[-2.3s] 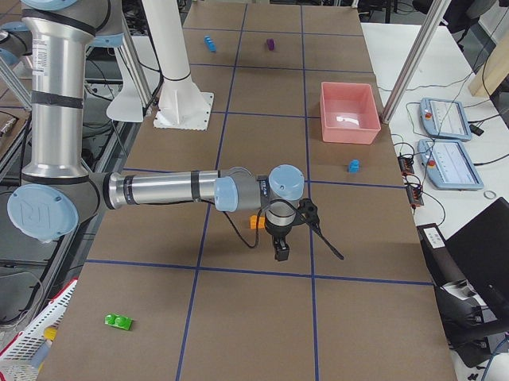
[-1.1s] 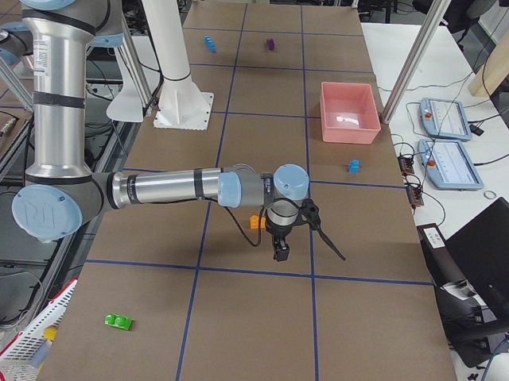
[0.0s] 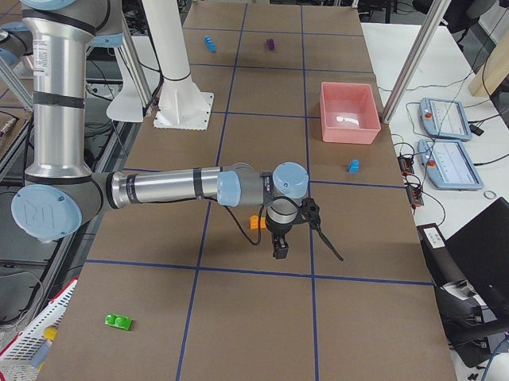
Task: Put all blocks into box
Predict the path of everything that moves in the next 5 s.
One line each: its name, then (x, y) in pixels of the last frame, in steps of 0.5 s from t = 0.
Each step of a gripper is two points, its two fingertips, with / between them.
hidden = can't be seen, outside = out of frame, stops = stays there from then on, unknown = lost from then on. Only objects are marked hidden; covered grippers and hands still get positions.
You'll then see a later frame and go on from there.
orange block: (258, 222) (258, 222) (258, 222) (258, 222) (258, 222) (261, 220) (278, 199) (295, 178) (316, 153) (341, 123) (350, 112)
robot's left gripper: (281, 0)/(280, 5) (283, 10)/(280, 14) (285, 13)/(282, 17) (285, 14)/(283, 18) (285, 14)/(283, 18) (285, 14)/(283, 18) (286, 14)/(284, 18) (291, 19)/(289, 23) (292, 29)/(286, 34) (285, 35)/(274, 38) (280, 34)/(268, 37)
robot's right gripper: (271, 229)/(277, 255) (266, 226)/(270, 253) (263, 213)/(266, 239) (264, 208)/(268, 232) (264, 205)/(267, 226) (259, 211)/(263, 230) (257, 218)/(258, 225) (276, 193)/(278, 200) (323, 147)/(324, 153) (351, 117)/(350, 123) (355, 105)/(353, 111)

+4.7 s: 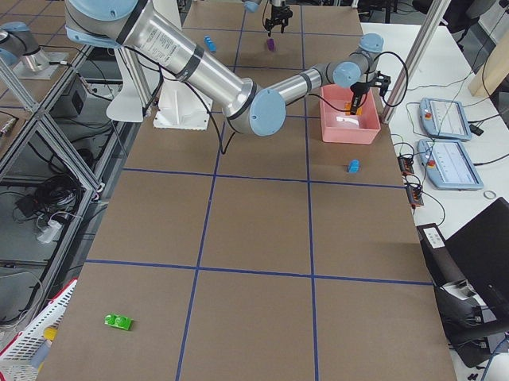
orange block: (353, 108) (347, 115) (342, 121) (342, 121) hidden hidden hidden (342, 121) stops
purple block: (270, 44) (270, 44) (270, 44) (270, 44) (272, 44) (292, 52) (313, 61) (332, 74) (339, 102) (342, 113) (342, 113)
robot's left gripper: (281, 35)/(269, 38) (279, 35)/(267, 37) (277, 38)/(265, 40) (277, 42)/(265, 44) (273, 45)/(269, 46) (282, 51)/(278, 52) (306, 60)/(304, 61) (339, 71)/(339, 73) (349, 82)/(349, 88) (348, 81)/(349, 89) (331, 69)/(332, 78)
robot's right gripper: (354, 110)/(353, 115) (354, 107)/(352, 113) (352, 102)/(347, 115) (358, 106)/(354, 122) (361, 134)/(357, 152) (345, 170)/(341, 190) (312, 207)/(310, 230) (266, 232)/(266, 257) (215, 257)/(213, 283) (164, 282)/(158, 311) (133, 301)/(121, 330)

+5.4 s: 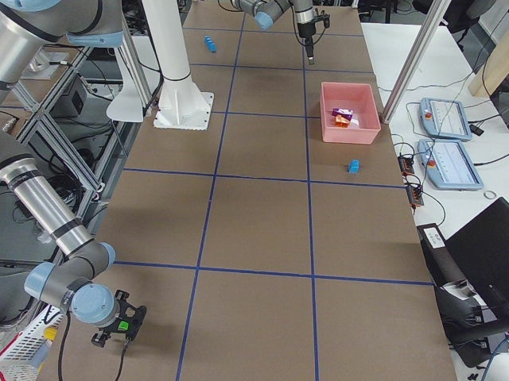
green block: (118, 321) (118, 321) (171, 290) (227, 256) (279, 217) (308, 159) (326, 123) (338, 105) (343, 105) (339, 113) (335, 121)
robot's left gripper: (312, 58)/(312, 66) (293, 46)/(292, 53) (274, 38)/(271, 46) (255, 40)/(246, 47) (235, 41)/(225, 46) (219, 43)/(207, 47) (214, 43)/(201, 47) (213, 41)/(200, 45) (211, 43)/(198, 46) (212, 43)/(199, 46) (215, 43)/(203, 47)
robot's right gripper: (123, 306)/(109, 335) (120, 311)/(107, 336) (133, 310)/(128, 321) (202, 272)/(198, 283) (285, 210)/(283, 219) (306, 157)/(305, 165) (324, 117)/(322, 123) (341, 102)/(338, 108) (342, 103)/(340, 108) (338, 105)/(335, 110) (336, 104)/(333, 113)

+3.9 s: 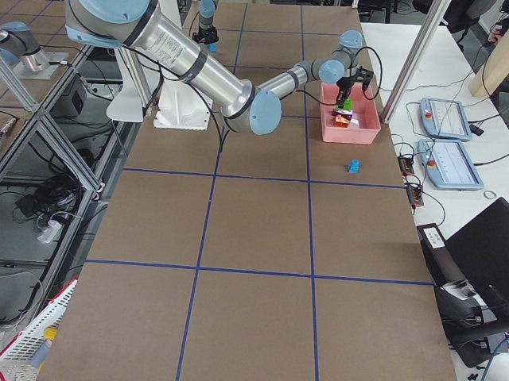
green block: (344, 104) (339, 112) (335, 120) (333, 123) (333, 123) (333, 123) hidden hidden hidden hidden hidden
long blue block: (210, 44) (210, 44) (210, 44) (211, 43) (212, 42) (213, 42) (233, 47) (265, 57) (297, 66) (326, 74) (348, 82)
robot's left gripper: (211, 42)/(198, 46) (212, 43)/(199, 46) (215, 43)/(202, 46) (216, 45)/(205, 48) (217, 46)/(210, 48) (218, 46)/(214, 47) (228, 50)/(224, 51) (265, 58)/(262, 60) (310, 67)/(308, 70) (343, 81)/(343, 84) (355, 76)/(356, 80)
robot's right gripper: (343, 103)/(340, 108) (338, 105)/(336, 110) (336, 105)/(333, 112) (341, 95)/(335, 110) (344, 106)/(336, 123) (344, 112)/(336, 129) (341, 129)/(334, 148) (338, 155)/(333, 174) (360, 151)/(357, 168) (366, 150)/(366, 167) (362, 150)/(362, 165)

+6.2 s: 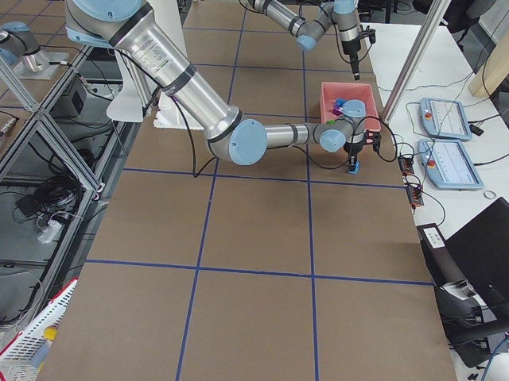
small blue block: (353, 166) (362, 138) (369, 113) (356, 109) (344, 106) (341, 106) stops
robot's left gripper: (357, 72)/(358, 80) (359, 60)/(358, 68) (350, 36)/(348, 42) (335, 19)/(332, 25) outside/(313, 7) outside/(295, 4) outside/(289, 1) outside outside stops
robot's right gripper: (353, 164)/(352, 171) (371, 142)/(370, 148) (367, 110)/(366, 115) (353, 106)/(352, 111) (346, 106)/(345, 112) (348, 107)/(344, 122) (336, 151)/(335, 170) (304, 215)/(306, 239) (280, 242)/(278, 269) (278, 243)/(277, 270) (276, 239)/(275, 265)

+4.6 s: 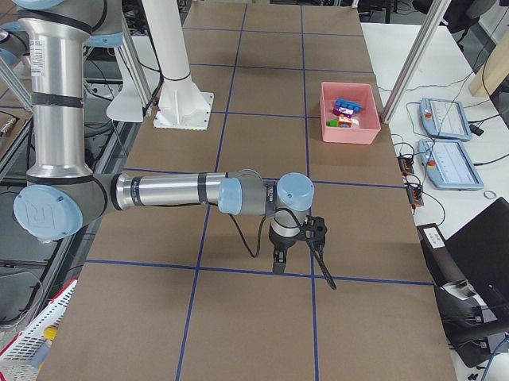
robot's right gripper: (278, 242)/(277, 269) (275, 238)/(274, 265) (274, 235)/(275, 261) (270, 235)/(274, 261) (268, 229)/(272, 255) (267, 228)/(269, 255) stops

